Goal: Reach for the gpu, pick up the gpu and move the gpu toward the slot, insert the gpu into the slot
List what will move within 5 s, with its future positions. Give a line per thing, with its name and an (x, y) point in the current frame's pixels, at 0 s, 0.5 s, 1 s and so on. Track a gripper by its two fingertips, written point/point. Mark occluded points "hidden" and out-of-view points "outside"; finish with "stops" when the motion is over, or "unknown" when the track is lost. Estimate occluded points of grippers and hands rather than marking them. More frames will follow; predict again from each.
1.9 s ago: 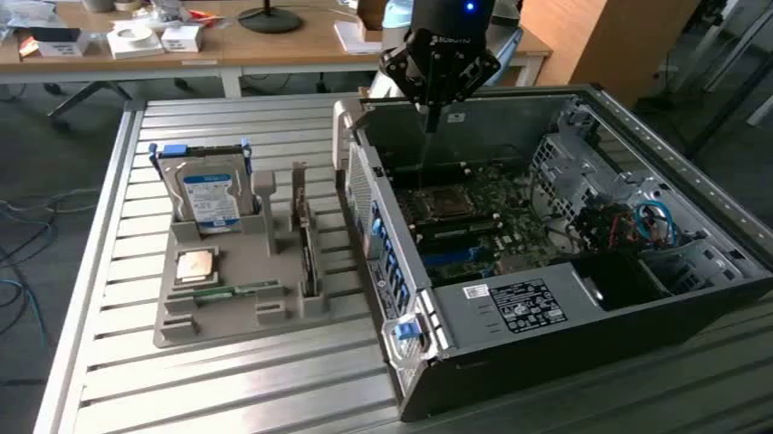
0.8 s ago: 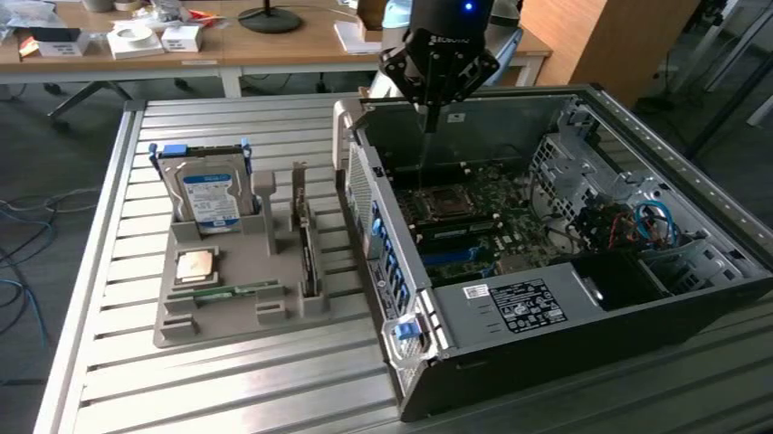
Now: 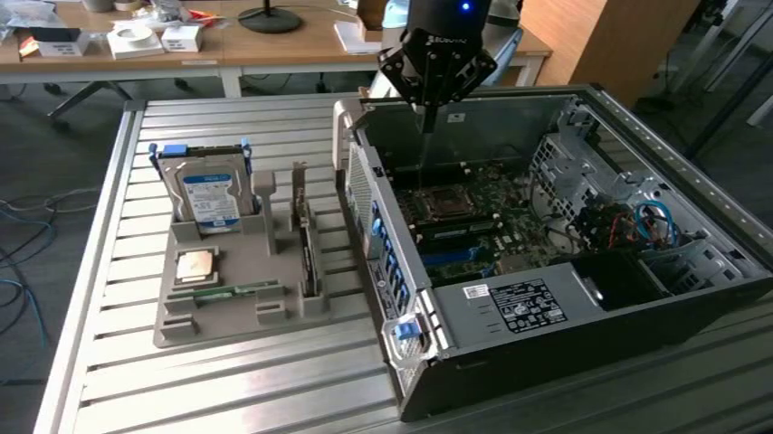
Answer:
gripper: (425, 129)/(424, 129) (423, 129)/(422, 129) (421, 129)/(421, 129) (419, 130)/(418, 130) (417, 130)/(416, 130) (415, 130)/(414, 130) (412, 131)/(412, 131) (410, 131)/(410, 131) (408, 132)/(407, 132) (405, 132)/(404, 132) (401, 133)/(401, 133)

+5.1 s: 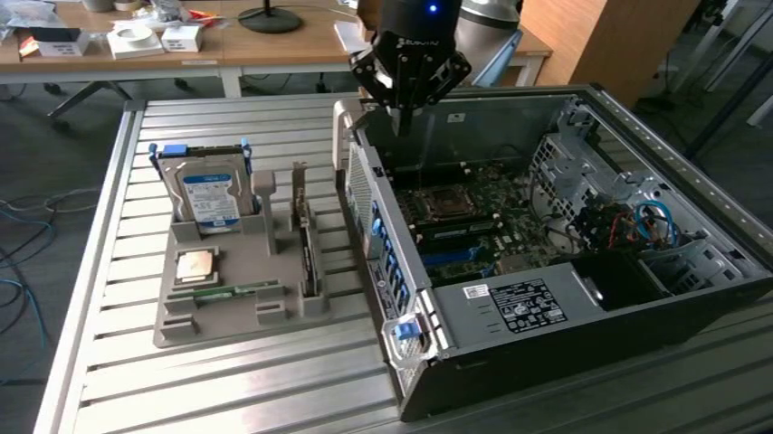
gripper: (400, 133)/(400, 133) (396, 133)/(395, 133) (391, 134)/(390, 134) (385, 135)/(385, 135) (380, 136)/(380, 136) (376, 136)/(375, 136) (371, 137)/(371, 137) (366, 138)/(366, 138) (361, 138)/(361, 138) (357, 139)/(356, 139) (352, 140)/(351, 140)

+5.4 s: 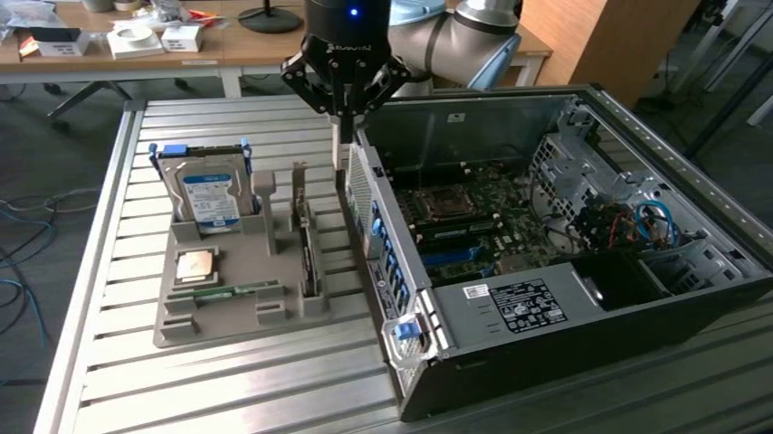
gripper: (346, 141)/(345, 141) (338, 142)/(337, 142) (327, 143)/(327, 143) (313, 145)/(313, 145) (303, 147)/(303, 147) (300, 148)/(300, 148) (301, 150)/(300, 150) (301, 157)/(301, 157) stops

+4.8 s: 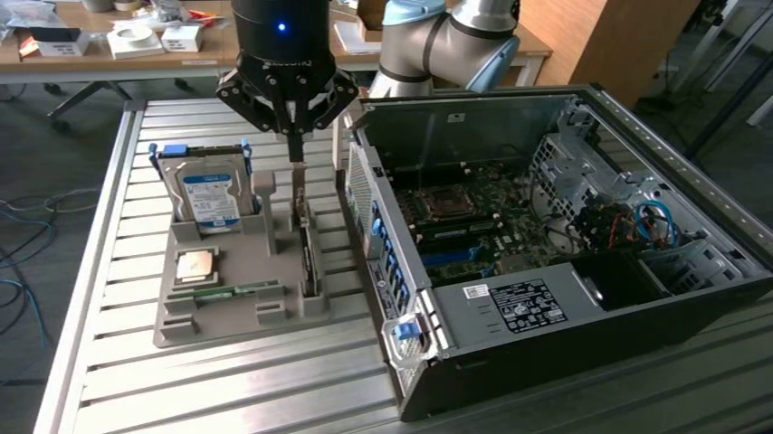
gripper: (297, 160)/(296, 160) (297, 160)/(296, 160) (297, 160)/(296, 160) (301, 160)/(293, 160) (310, 159)/(284, 160) (312, 158)/(282, 160) (312, 163)/(282, 164) (312, 169)/(283, 170) (312, 175)/(283, 176) stops

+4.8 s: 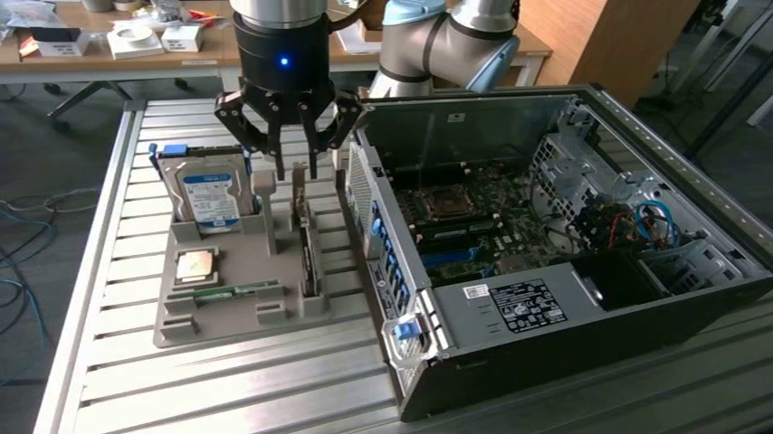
gripper: (312, 176)/(283, 178) (312, 178)/(284, 180) (312, 179)/(284, 181) (313, 180)/(284, 181) (313, 180)/(284, 182) (313, 181)/(284, 183) (313, 186)/(285, 188) (313, 191)/(285, 193) stops

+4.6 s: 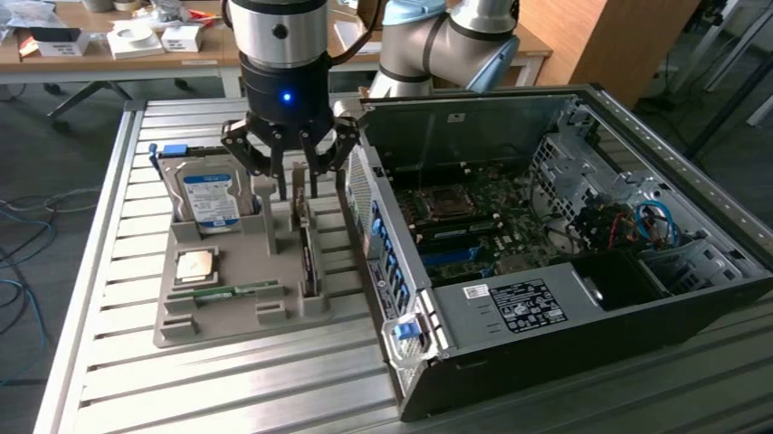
gripper: (313, 196)/(286, 198) (313, 196)/(286, 198) (313, 198)/(286, 200) (314, 202)/(286, 204) (314, 206)/(287, 207) (314, 209)/(287, 211) (314, 211)/(288, 213) (315, 211)/(288, 213) (316, 212)/(289, 214) (316, 216)/(290, 218) (316, 219)/(290, 221)

